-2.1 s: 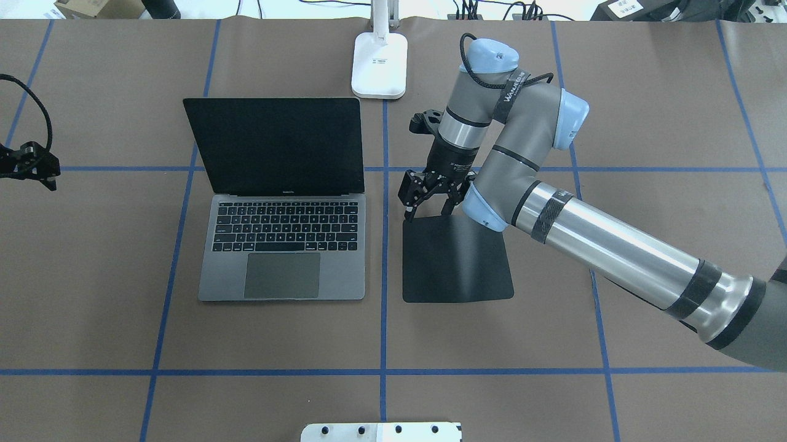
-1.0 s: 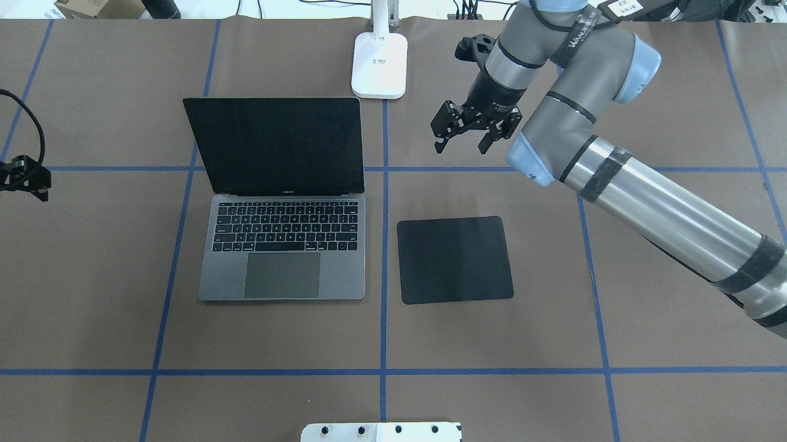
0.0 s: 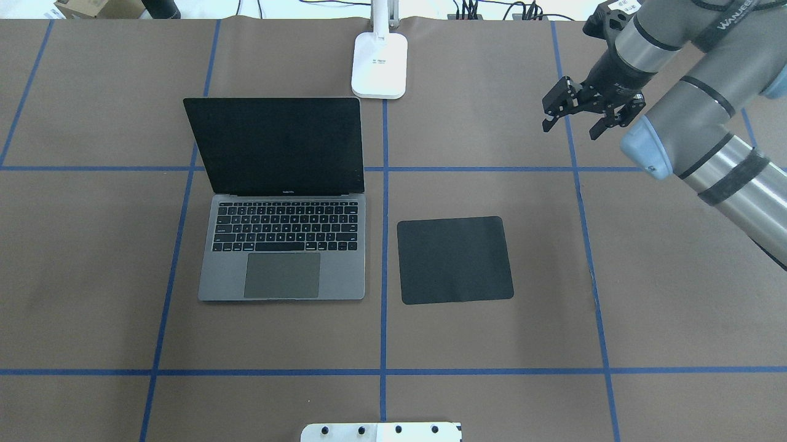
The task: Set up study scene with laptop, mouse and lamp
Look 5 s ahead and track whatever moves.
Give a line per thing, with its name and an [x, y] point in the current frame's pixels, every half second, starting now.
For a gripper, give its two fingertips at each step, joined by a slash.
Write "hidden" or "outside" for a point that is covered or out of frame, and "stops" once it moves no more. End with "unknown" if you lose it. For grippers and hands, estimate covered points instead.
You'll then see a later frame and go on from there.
robot's right gripper: [543, 128]/[586, 135] [564, 137]/[607, 144] [565, 143]/[609, 148] [567, 149]/[612, 154] [573, 154]/[617, 158] [573, 156]/[618, 160] [572, 158]/[617, 162] stops

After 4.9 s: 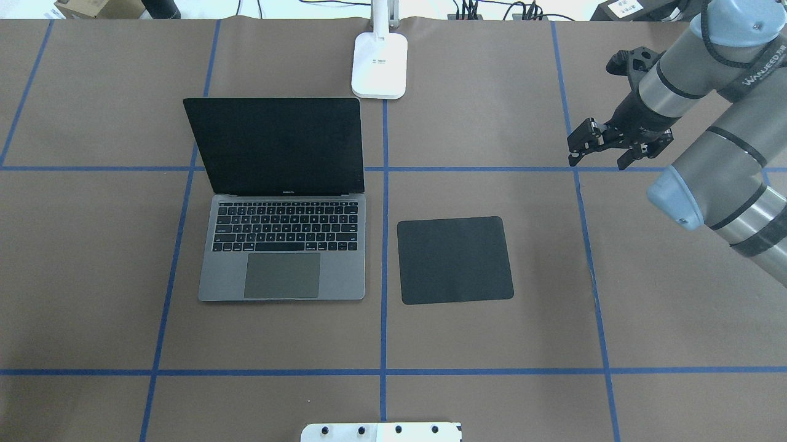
white computer mouse: hidden hidden hidden hidden hidden hidden hidden hidden [43, 417] [58, 376] [68, 340]
robot's left gripper: outside outside outside outside outside outside outside outside [34, 430]/[64, 423] [48, 389]/[76, 382] [56, 349]/[86, 344]
robot's right gripper: [572, 162]/[616, 166] [573, 164]/[618, 167] [573, 165]/[618, 168] [572, 166]/[617, 168] [572, 166]/[617, 168] [572, 167]/[616, 169] [573, 170]/[618, 172] [573, 175]/[617, 176] [572, 178]/[615, 179] stops

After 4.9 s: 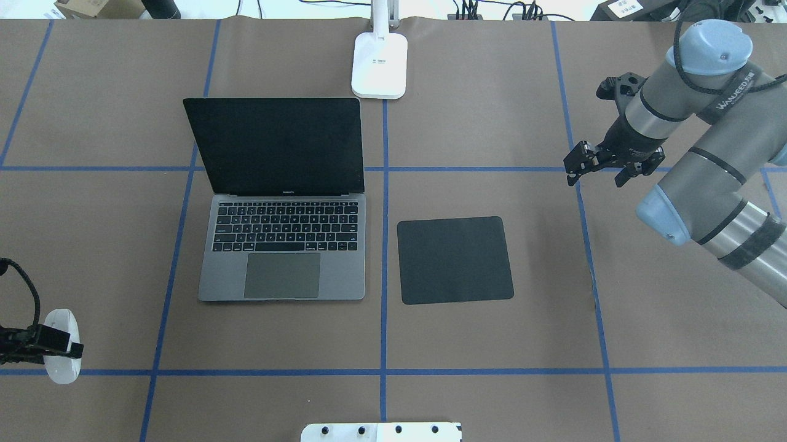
white computer mouse: [61, 346] [107, 305] [174, 273] [262, 260] [336, 258] [377, 253] [409, 247] [442, 241] hidden hidden hidden
robot's left gripper: [52, 356]/[82, 351] [95, 314]/[125, 309] [164, 273]/[196, 265] [249, 272]/[283, 263] [320, 271]/[353, 261] [374, 258]/[406, 248] [409, 250]/[440, 243] [422, 246]/[453, 242] [418, 254]/[448, 253] [421, 259]/[450, 259] [423, 261]/[453, 261]
robot's right gripper: [570, 182]/[614, 183] [570, 182]/[613, 183] [569, 181]/[612, 182] [579, 175]/[623, 176] [644, 161]/[689, 160] [710, 156]/[756, 152] [722, 156]/[769, 151] stops

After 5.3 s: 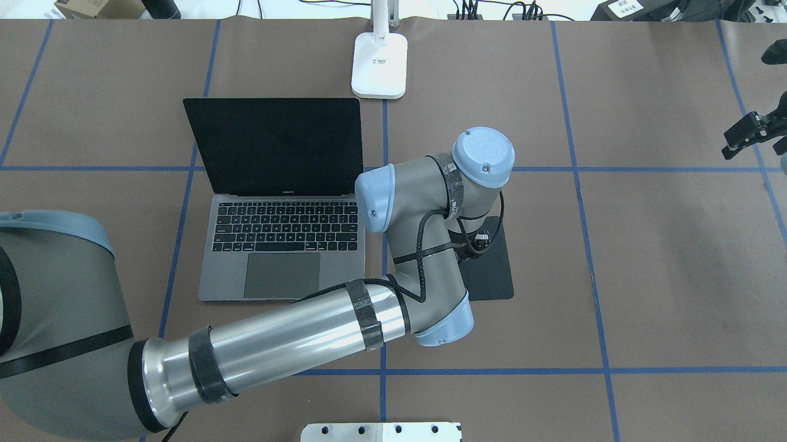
robot's left gripper: [423, 261]/[453, 261] [420, 259]/[456, 259] [418, 256]/[460, 256] [418, 245]/[465, 244] [342, 235]/[392, 234] [181, 234]/[235, 242] [25, 178]/[83, 192] outside outside outside outside
robot's right gripper: [727, 155]/[774, 151] [726, 156]/[774, 151] [726, 156]/[774, 152] [731, 158]/[778, 154] [755, 154]/outside [772, 151]/outside [780, 154]/outside outside outside outside outside

